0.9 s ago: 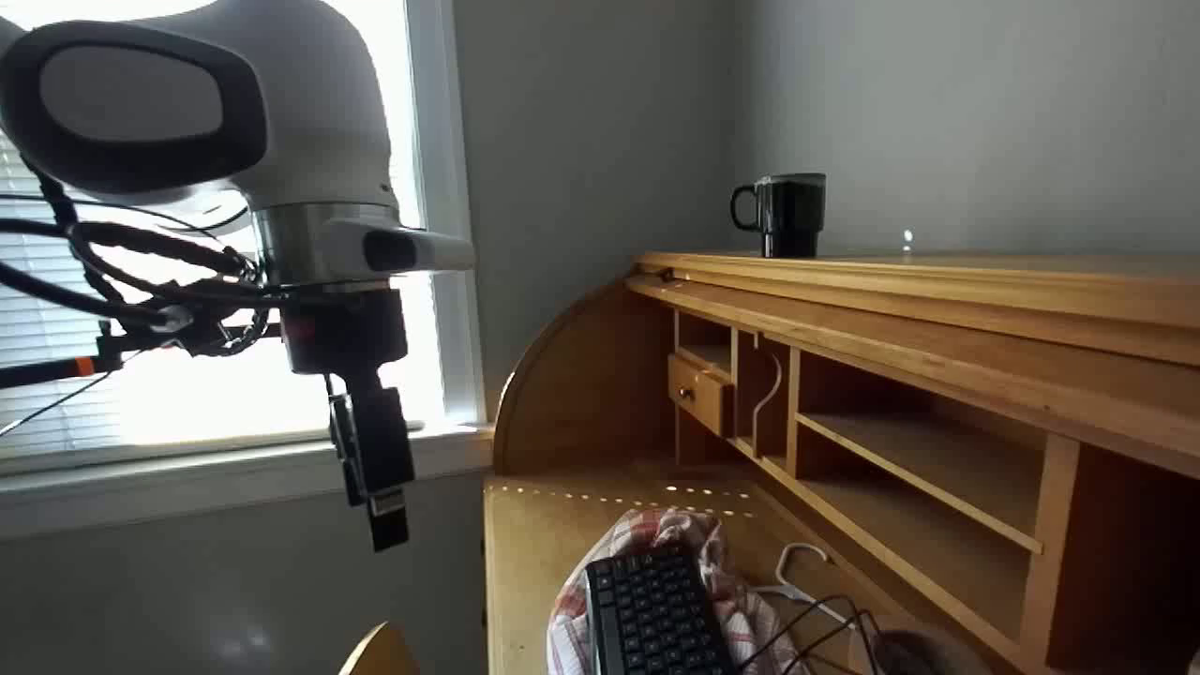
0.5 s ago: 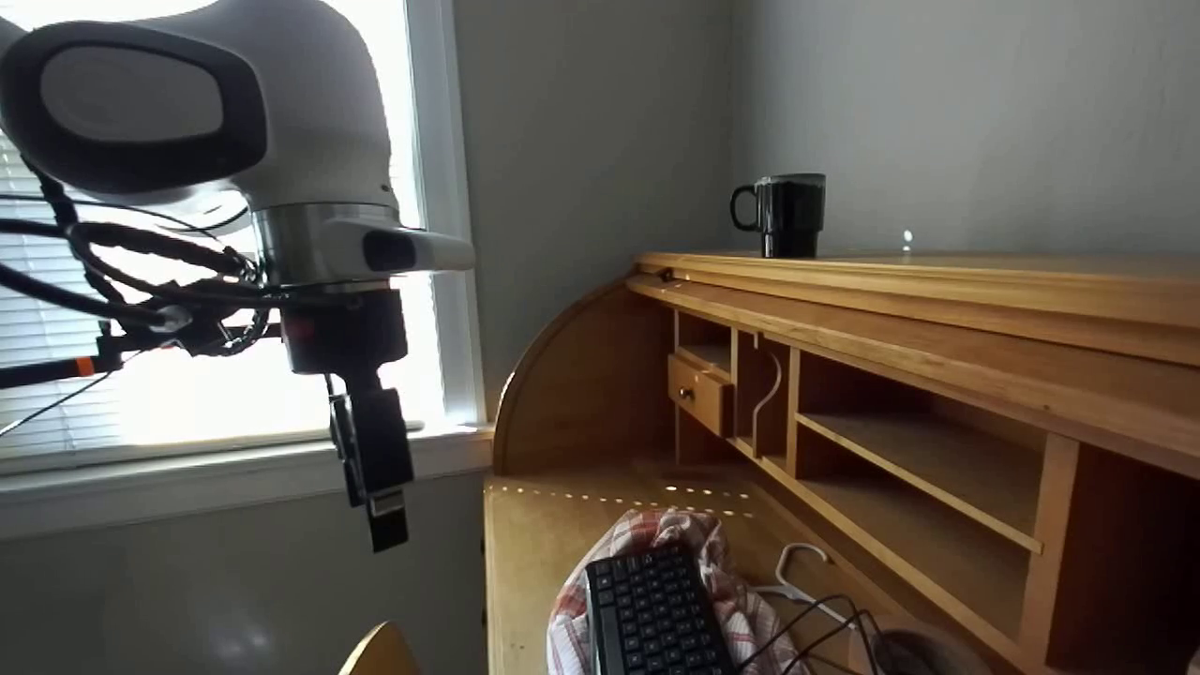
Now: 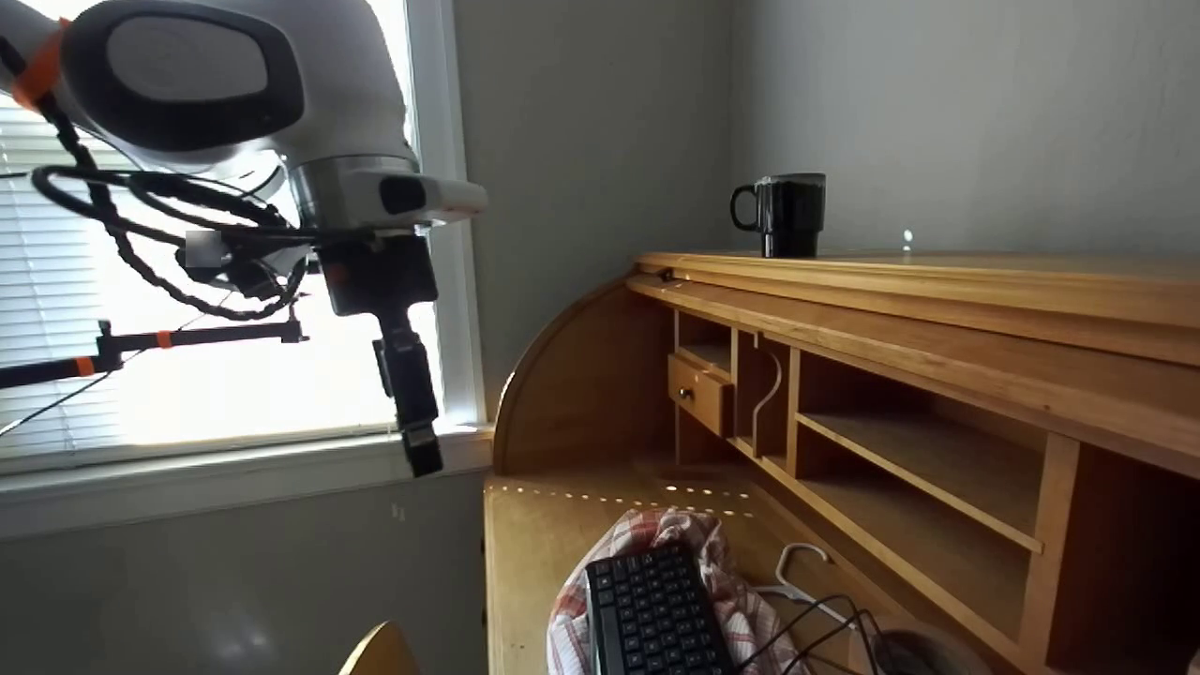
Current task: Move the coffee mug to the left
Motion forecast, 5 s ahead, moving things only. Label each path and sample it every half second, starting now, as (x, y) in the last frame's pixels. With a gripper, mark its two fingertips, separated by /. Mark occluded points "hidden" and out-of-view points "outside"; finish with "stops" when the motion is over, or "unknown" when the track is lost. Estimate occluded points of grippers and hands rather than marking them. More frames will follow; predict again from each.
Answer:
gripper: (431, 473)/(423, 460) (530, 348)/(530, 348) (612, 254)/(611, 254) (637, 233)/(637, 233) (650, 190)/(649, 190) (687, 188)/(687, 188) (714, 211)/(714, 211) (729, 217)/(729, 218) (730, 216)/(729, 216) (736, 212)/(736, 212) (760, 210)/(759, 210)

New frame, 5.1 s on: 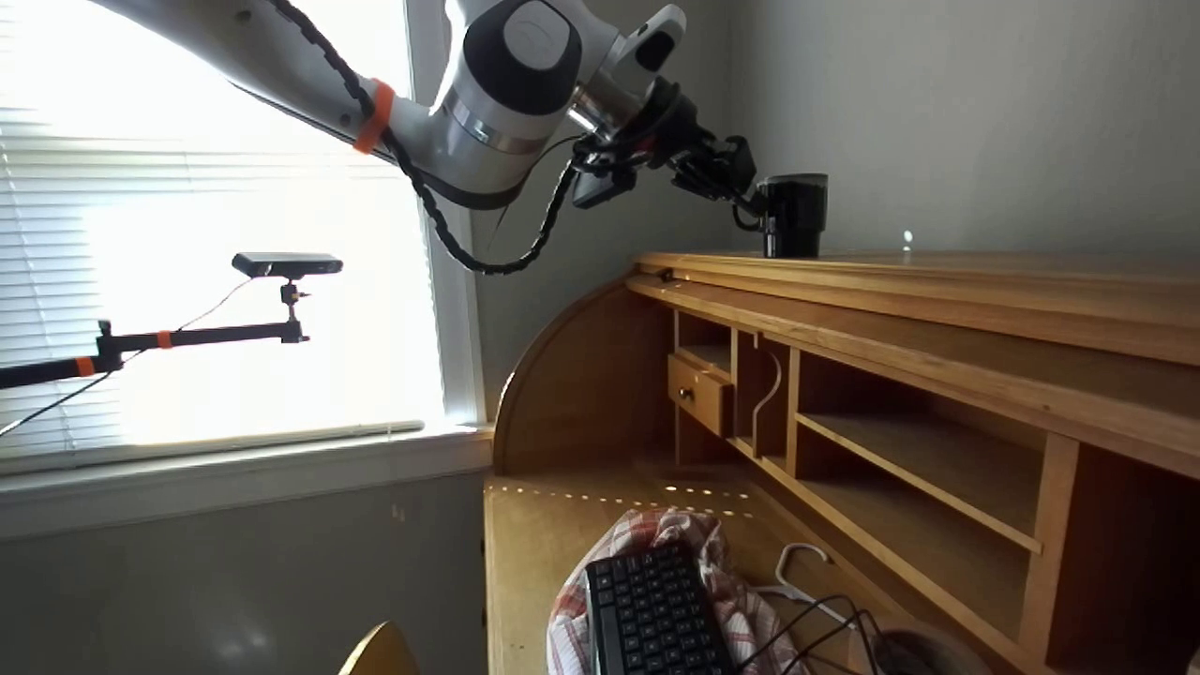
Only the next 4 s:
black coffee mug: (789, 214) (802, 214) (808, 214) (815, 214) (821, 214) stops
gripper: (764, 210)/(764, 211) (779, 211)/(779, 211) (788, 219)/(787, 219) (796, 222)/(796, 222) (805, 218)/(805, 218) (812, 212)/(811, 212) (785, 151)/(776, 156) (731, 94)/(688, 140) (549, 156)/(505, 201)

